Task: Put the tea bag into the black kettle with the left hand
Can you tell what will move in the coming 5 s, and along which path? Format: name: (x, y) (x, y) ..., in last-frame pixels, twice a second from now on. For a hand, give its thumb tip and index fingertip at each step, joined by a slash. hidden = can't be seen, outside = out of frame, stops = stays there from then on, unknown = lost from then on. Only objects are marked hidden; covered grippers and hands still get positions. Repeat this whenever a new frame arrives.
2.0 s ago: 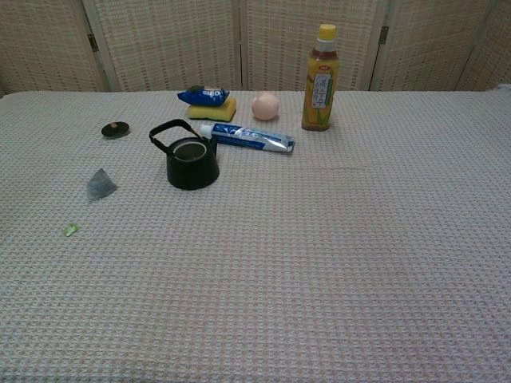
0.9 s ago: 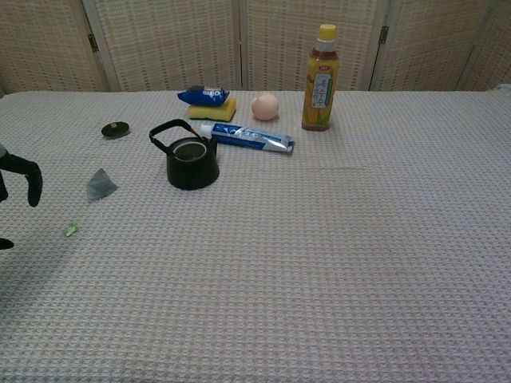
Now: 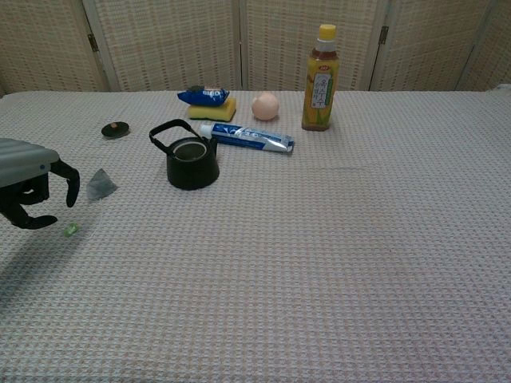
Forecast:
pyramid tea bag: (101, 186) (101, 186) (101, 186) (101, 186) (101, 186) (101, 186) (101, 186) (101, 185) (89, 225) (143, 156) (159, 156)
left robot hand: (56, 219)/(69, 206) (67, 230)/(82, 213) (69, 235)/(83, 220) (69, 238)/(80, 225) (71, 238)/(79, 227) (66, 237)/(72, 226) (59, 228)/(64, 217) (46, 180)/(52, 168) (64, 103)/(70, 90) (91, 56)/(97, 44) (121, 29)/(127, 17)

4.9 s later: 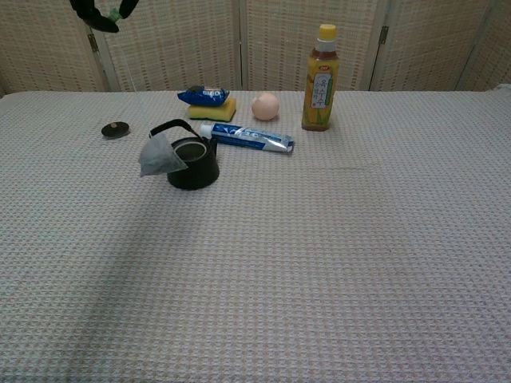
pyramid tea bag: (160, 157) (158, 149) (160, 131) (189, 139) (197, 143) (188, 149) stops
left robot hand: (117, 30)/(123, 18) (137, 28)/(143, 16) (152, 36)/(157, 24) (160, 50)/(166, 39) (163, 59)/(168, 48) (161, 79)/(167, 69) (158, 124)/(168, 113) (137, 189)/(192, 139) (77, 122)/(183, 122) (77, 113)/(178, 131) (95, 125)/(188, 144)

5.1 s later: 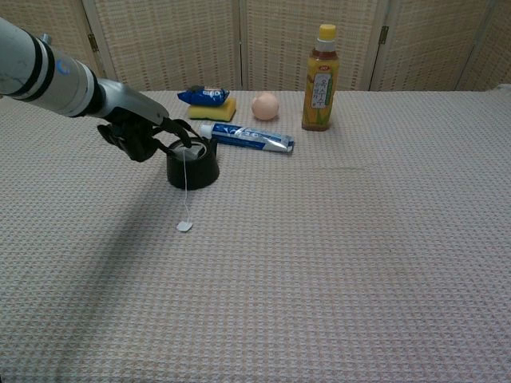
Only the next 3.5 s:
left robot hand: (98, 127)/(190, 147) (102, 129)/(190, 150) (100, 131)/(186, 153) (100, 137)/(185, 158) (111, 139)/(194, 155) (100, 116)/(199, 134) (50, 101)/(171, 123) outside

